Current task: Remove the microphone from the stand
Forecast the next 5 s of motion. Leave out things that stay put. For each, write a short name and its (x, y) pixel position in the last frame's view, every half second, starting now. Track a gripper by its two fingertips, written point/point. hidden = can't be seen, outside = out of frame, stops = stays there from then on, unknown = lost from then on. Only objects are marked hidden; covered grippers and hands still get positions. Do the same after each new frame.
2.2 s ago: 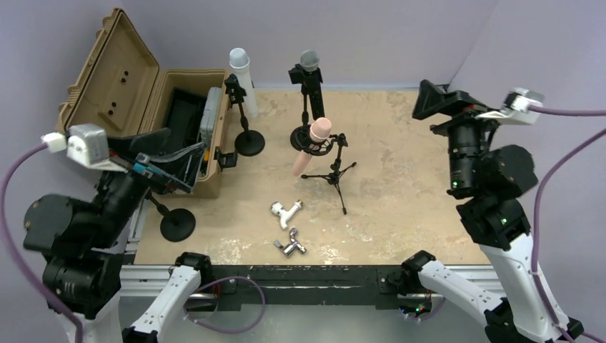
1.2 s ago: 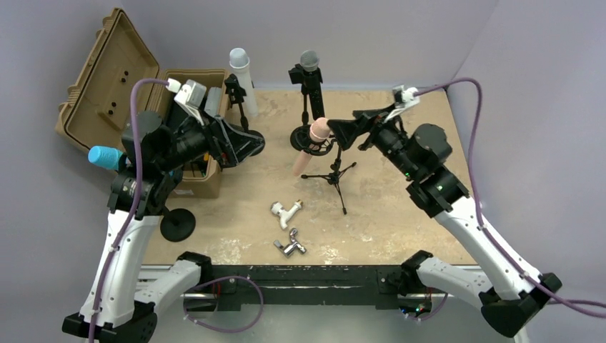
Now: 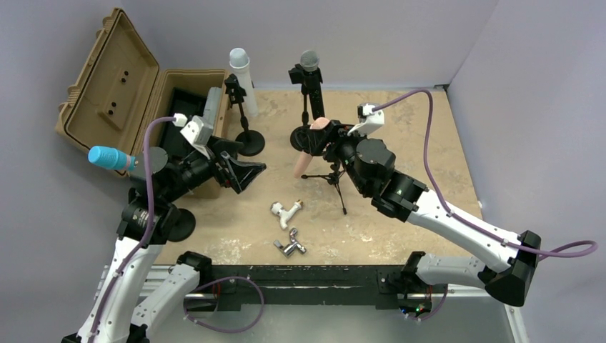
pink microphone: (312, 146) (313, 143) (316, 136) (349, 105) (398, 83) (409, 93) (384, 120) (382, 116) stops
robot's left gripper: (244, 144)/(265, 163) (247, 144)/(268, 163) (248, 144)/(269, 162) (248, 143)/(269, 162) (249, 144)/(270, 163) (252, 147)/(272, 167) (254, 148)/(274, 167) stops
robot's right gripper: (309, 130)/(330, 131) (312, 132)/(328, 132) (314, 126)/(329, 125) (346, 88)/(363, 89) (423, 68)/(441, 78) (398, 68)/(413, 72) (373, 99)/(384, 97) (375, 94)/(385, 93) (373, 99)/(383, 99) (366, 98)/(386, 97) (368, 85)/(392, 85)

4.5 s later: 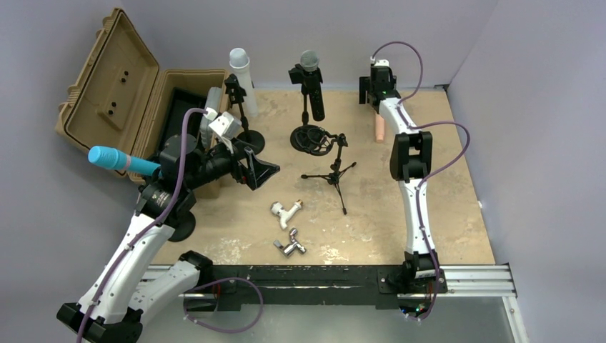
black tripod stand with shock mount: (330, 167) (330, 167) (330, 167) (330, 167) (330, 167) (330, 166) (330, 166) (327, 159) (321, 150) (323, 141) (329, 136)
robot's right gripper: (366, 98)/(386, 97) (368, 85)/(392, 85) (364, 101)/(389, 107) (351, 162)/(363, 165) (335, 170)/(338, 174) (332, 165)/(333, 171) (330, 162)/(331, 168) (330, 163)/(331, 164) (324, 154)/(325, 155) (329, 141)/(332, 142) (335, 138)/(338, 138)

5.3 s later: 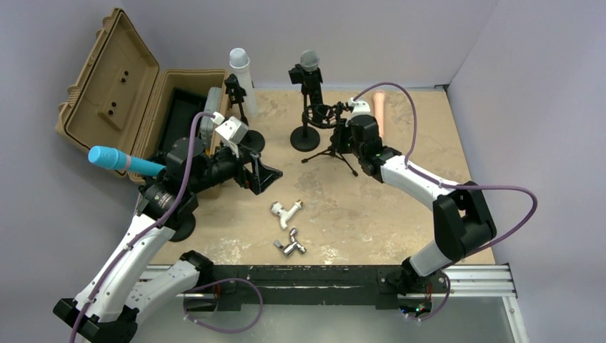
black tripod stand with shock mount: (330, 135) (329, 137) (329, 137) (329, 137) (329, 137) (329, 137) (332, 133) (332, 139) (331, 145) (328, 150) (327, 152)
robot's right gripper: (334, 139)/(338, 139) (328, 148)/(342, 146) (335, 153)/(347, 156) (334, 145)/(338, 153) (333, 141)/(334, 149) (332, 137)/(332, 141) (334, 134)/(335, 136) (333, 137)/(338, 138) (333, 147)/(338, 148) (328, 153)/(333, 154) (326, 148)/(343, 149)

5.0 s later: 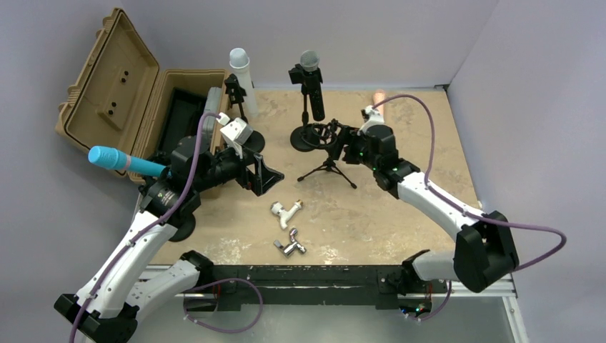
black tripod stand with shock mount: (327, 152) (324, 162) (324, 161) (324, 161) (335, 154) (377, 144) (430, 148) (437, 150) stops
robot's right gripper: (327, 147)/(344, 149) (322, 157)/(333, 160) (338, 153)/(349, 154) (335, 176)/(350, 176) (341, 171)/(343, 171) (372, 171)/(374, 172) (411, 175)/(413, 176) (400, 159)/(416, 175) (363, 164)/(379, 174) (320, 123)/(342, 116) (308, 97)/(332, 94)

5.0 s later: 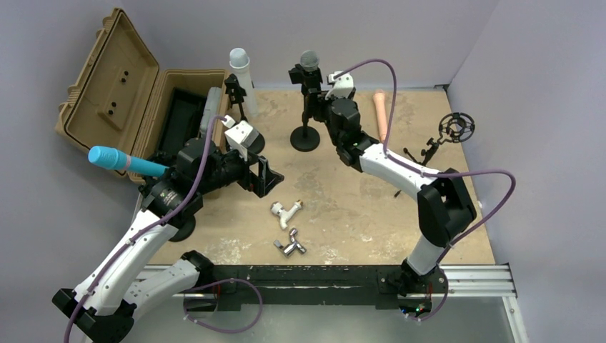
black microphone with grey head: (313, 85) (317, 80) (322, 74) (322, 74) (322, 74) (321, 74) (319, 75) (304, 92) (285, 108) stops
black round-base stand with clip: (304, 116) (308, 112) (312, 109) (312, 109) (312, 109) (312, 109) (311, 110) (294, 129) (280, 146) stops
robot's left gripper: (262, 158)/(283, 176) (261, 158)/(283, 176) (262, 158)/(283, 175) (264, 159)/(285, 176) (264, 159)/(285, 176) (264, 159)/(285, 177) (265, 156)/(286, 173) (265, 130)/(292, 141) (265, 130)/(289, 140) (259, 121)/(285, 131) (268, 119)/(286, 127)
robot's right gripper: (309, 97)/(334, 95) (313, 91)/(333, 92) (318, 99)/(320, 98) (307, 79)/(335, 71) (294, 48)/(325, 42) (304, 52)/(332, 47) (307, 57)/(323, 53) (291, 79)/(306, 74) (270, 97)/(286, 90) stops

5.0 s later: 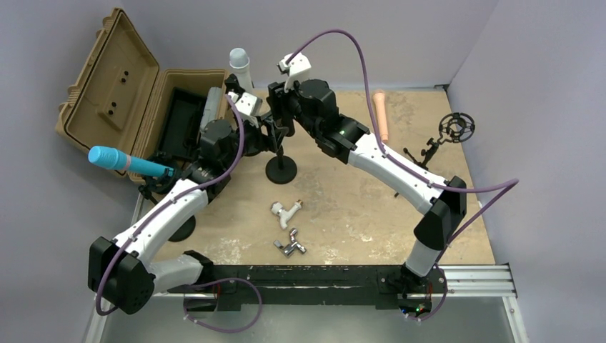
black microphone with grey head: (285, 108) (285, 104) (287, 98) (285, 100) (283, 100) (287, 80) (316, 46) (357, 109) (357, 135) (360, 123) (363, 116)
robot's left gripper: (268, 119)/(287, 127) (272, 120)/(280, 124) (274, 121)/(286, 126) (272, 122)/(288, 130) (270, 121)/(288, 129) (271, 119)/(282, 124) (272, 118)/(286, 125) (266, 126)/(289, 136) (251, 122)/(279, 135) (250, 123)/(278, 138) (256, 127)/(283, 144)
robot's right gripper: (269, 98)/(284, 91) (270, 96)/(286, 89) (268, 78)/(285, 72) (268, 84)/(284, 77) (266, 86)/(283, 78) (267, 65)/(284, 57) (319, 10)/(343, 6) (346, 90)/(363, 88) (345, 129)/(359, 128) (353, 106)/(366, 105) (358, 92)/(370, 90)

